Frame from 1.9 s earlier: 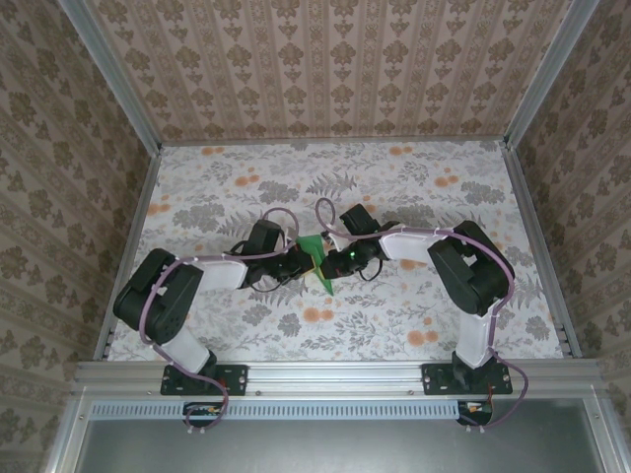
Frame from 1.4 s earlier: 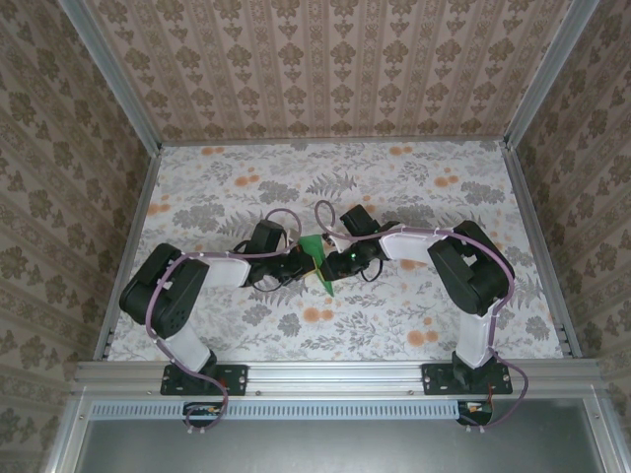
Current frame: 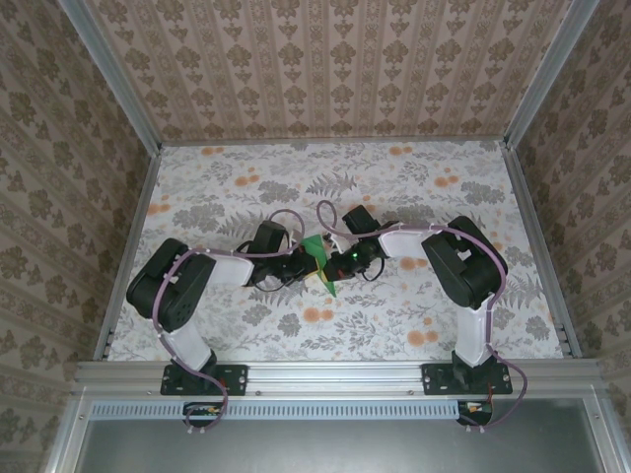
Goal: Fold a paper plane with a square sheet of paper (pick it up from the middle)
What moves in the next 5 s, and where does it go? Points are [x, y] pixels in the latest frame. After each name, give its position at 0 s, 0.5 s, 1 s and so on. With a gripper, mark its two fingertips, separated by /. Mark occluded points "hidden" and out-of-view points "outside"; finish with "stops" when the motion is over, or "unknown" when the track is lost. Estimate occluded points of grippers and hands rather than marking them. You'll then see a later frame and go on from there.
robot's right gripper: [324, 280]/[324, 279] [323, 280]/[325, 280] [325, 282]/[329, 282] [329, 287]/[330, 287] [331, 290]/[333, 290] [333, 286]/[339, 286] [321, 286]/[321, 286] [324, 289]/[325, 289] [331, 298]/[332, 298] [330, 286]/[330, 286] [323, 281]/[323, 281]

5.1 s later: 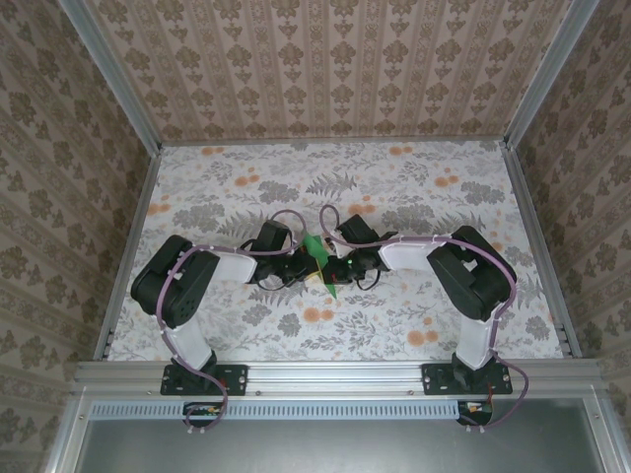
robot's left gripper: [317, 271]/[317, 271] [317, 271]/[317, 271] [318, 271]/[318, 270] [318, 269]/[318, 269] [312, 252]/[314, 251] [309, 252]/[310, 252] [307, 254]/[308, 254] [301, 250]/[305, 248] [317, 258]/[319, 258] [321, 265]/[321, 265] [307, 251]/[308, 251]
robot's right gripper: [323, 282]/[324, 282] [332, 293]/[332, 293] [331, 286]/[331, 286] stops

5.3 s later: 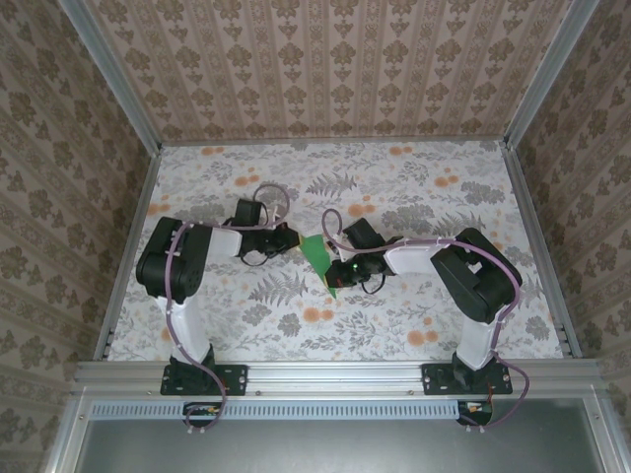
robot's left gripper: [299, 243]/[300, 243] [278, 228]/[279, 228] [277, 239]/[290, 235] [303, 254]/[331, 250] [307, 260]/[324, 257] [308, 260]/[314, 258] [320, 244]/[320, 244] [305, 265]/[305, 265] stops
robot's right gripper: [328, 286]/[328, 286] [329, 287]/[329, 287] [325, 266]/[341, 267] [365, 259]/[390, 266] [375, 258]/[399, 267] [374, 258]/[398, 268] [370, 253]/[395, 262] [340, 264]/[361, 265] [320, 278]/[339, 276] [316, 283]/[332, 281] [316, 284]/[332, 282]

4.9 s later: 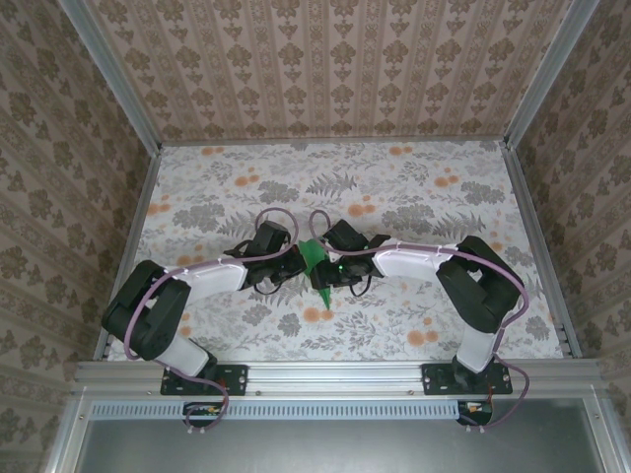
green paper plane: [318, 267] [318, 267] [318, 267] [318, 266] [322, 263] [338, 227] [345, 222] stops
robot's left gripper: [303, 266]/[303, 266] [303, 266]/[303, 266] [303, 266]/[303, 266] [302, 267]/[302, 267] [297, 265]/[303, 262] [260, 266]/[285, 251] [256, 269]/[284, 254] [253, 270]/[282, 255] [226, 239]/[258, 225] [175, 236]/[210, 222] [167, 244]/[202, 235]
robot's right gripper: [315, 284]/[331, 282] [321, 285]/[339, 284] [318, 290]/[329, 289] [317, 285]/[325, 285] [324, 279]/[325, 279] [342, 231]/[343, 231] [349, 234]/[354, 234] [348, 234]/[356, 234] [350, 215]/[364, 216] [406, 198]/[444, 205] [443, 223]/[478, 233]

